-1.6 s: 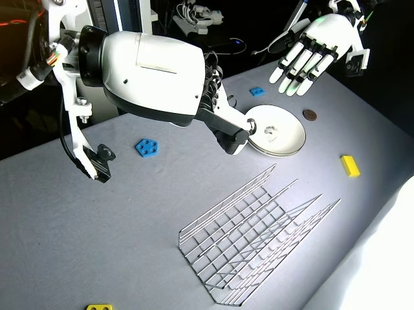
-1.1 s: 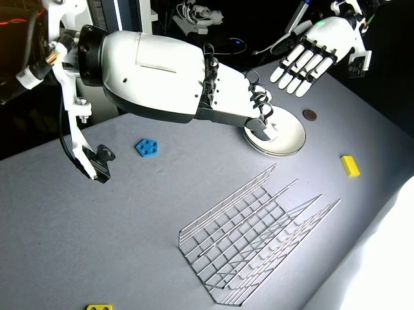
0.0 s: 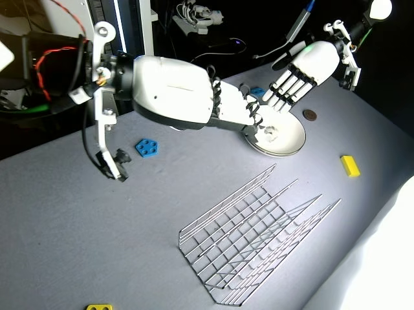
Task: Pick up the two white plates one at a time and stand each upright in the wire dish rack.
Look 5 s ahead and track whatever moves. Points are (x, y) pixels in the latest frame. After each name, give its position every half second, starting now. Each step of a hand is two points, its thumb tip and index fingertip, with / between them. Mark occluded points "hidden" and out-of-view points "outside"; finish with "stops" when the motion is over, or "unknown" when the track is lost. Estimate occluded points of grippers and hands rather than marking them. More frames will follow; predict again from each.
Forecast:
white plate: (275, 130) (275, 130) (275, 130) (275, 130) (275, 130) (273, 130) (266, 128) (260, 128) stops
left robot hand: (189, 119)/(252, 107) (196, 118)/(259, 108) (203, 117)/(266, 108) (206, 118)/(269, 110) (204, 119)/(263, 113) (203, 121)/(258, 113) (199, 125)/(255, 110) (202, 128)/(256, 113) (213, 136)/(263, 118) (226, 138)/(270, 118) (236, 140)/(274, 120)
right robot hand: (273, 68)/(264, 99) (274, 75)/(267, 106) (275, 81)/(270, 112) (277, 86)/(273, 118) (279, 87)/(274, 120) (276, 87)/(272, 121) (267, 89)/(261, 122) (260, 93)/(256, 127) stops

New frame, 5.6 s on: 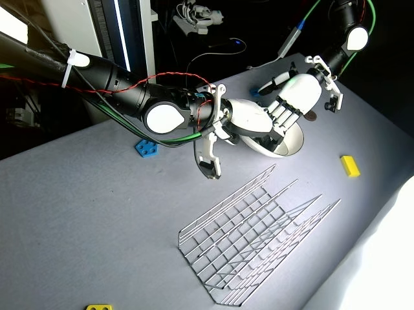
white plate: (260, 128) (263, 125) (266, 122) (273, 113) (285, 102) (290, 101) (289, 113) (297, 136) (290, 156) (278, 180) (272, 203)
left robot hand: (242, 138)/(264, 128) (249, 133)/(264, 125) (256, 127)/(270, 120) (264, 114)/(280, 109) (275, 100)/(292, 95) (280, 97)/(298, 94) (278, 105)/(297, 102) (285, 123)/(305, 124) (280, 139)/(301, 142) (271, 158)/(292, 165) (266, 178)/(287, 189)
right robot hand: (259, 93)/(256, 127) (263, 90)/(264, 121) (273, 77)/(280, 112) (286, 63)/(295, 103) (295, 57)/(301, 99) (295, 57)/(302, 99) (295, 58)/(302, 99) (294, 59)/(302, 100) (292, 62)/(301, 102) stops

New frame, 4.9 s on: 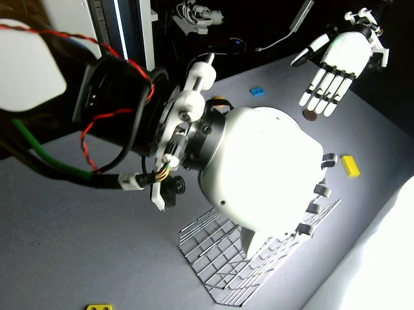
white plate: (272, 200) (273, 215) (275, 209) (270, 203) (267, 219) (261, 229) (259, 232) (256, 236) (258, 241) (262, 247) (263, 249)
wire dish rack: (254, 236) (254, 236) (254, 236) (254, 236) (254, 236) (254, 236) (254, 236) (254, 236) (256, 239) (261, 244) (261, 246)
left robot hand: (267, 175)/(287, 185) (265, 189)/(287, 201) (267, 185)/(288, 199) (262, 180)/(282, 198) (261, 189)/(278, 213) (257, 197)/(273, 222) (256, 197)/(272, 225) (254, 197)/(272, 228) (258, 189)/(292, 235) (266, 175)/(326, 244) (272, 165)/(347, 246)
right robot hand: (292, 65)/(301, 104) (292, 65)/(301, 105) (292, 65)/(300, 105) (292, 66)/(300, 106) (290, 68)/(297, 108) (287, 70)/(294, 109) (285, 72)/(290, 111) (283, 73)/(287, 112) (281, 75)/(284, 114) (278, 77)/(281, 116) (279, 79)/(283, 119)

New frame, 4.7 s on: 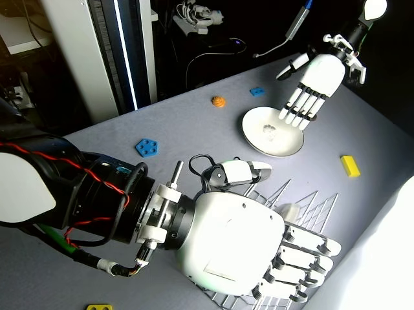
white plate: (273, 132) (273, 132) (273, 132) (273, 132) (273, 132) (280, 128) stops
left robot hand: (271, 169)/(340, 250) (272, 162)/(351, 244) (249, 147)/(330, 186) (228, 126)/(306, 119) (216, 125)/(281, 112) (216, 123)/(277, 114) (231, 122)/(284, 112) (249, 128)/(294, 116) (256, 130)/(302, 116) (260, 131)/(304, 116) (262, 133)/(288, 124)
right robot hand: (278, 78)/(281, 118) (279, 80)/(284, 120) (280, 81)/(285, 121) (280, 81)/(285, 121) (279, 83)/(285, 122) (277, 85)/(282, 125) stops

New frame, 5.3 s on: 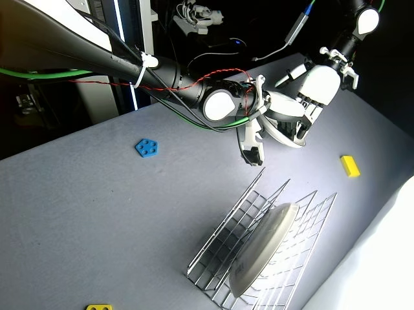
white plate: (280, 123) (279, 123) (269, 123) (271, 123) (280, 115) (287, 106) (283, 117) (290, 111) (302, 108) (302, 131) (290, 144)
left robot hand: (266, 132)/(283, 123) (266, 130)/(282, 123) (258, 129)/(275, 121) (262, 121)/(281, 117) (269, 110)/(289, 108) (276, 98)/(298, 98) (273, 104)/(296, 107) (281, 98)/(303, 101) (292, 94)/(313, 97) (294, 113)/(316, 119) (284, 125)/(306, 133)
right robot hand: (276, 87)/(284, 125) (275, 87)/(285, 125) (284, 86)/(295, 128) (296, 81)/(306, 123) (298, 80)/(310, 123) stops

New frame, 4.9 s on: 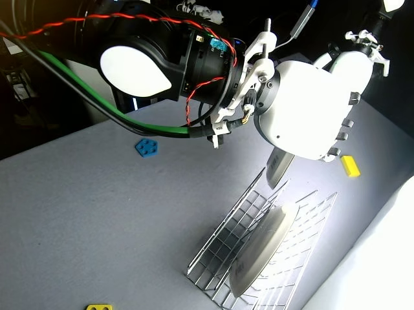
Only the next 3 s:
white plate: (263, 249) (263, 249) (263, 249) (262, 251) (254, 266) stops
white plate: (291, 141) (286, 156) (279, 180) (273, 187) (265, 196) stops
left robot hand: (285, 123)/(307, 130) (279, 136)/(301, 145) (274, 160)/(296, 171) (267, 165)/(289, 178) (260, 171)/(283, 189) (273, 149)/(325, 184) (286, 127)/(367, 179)

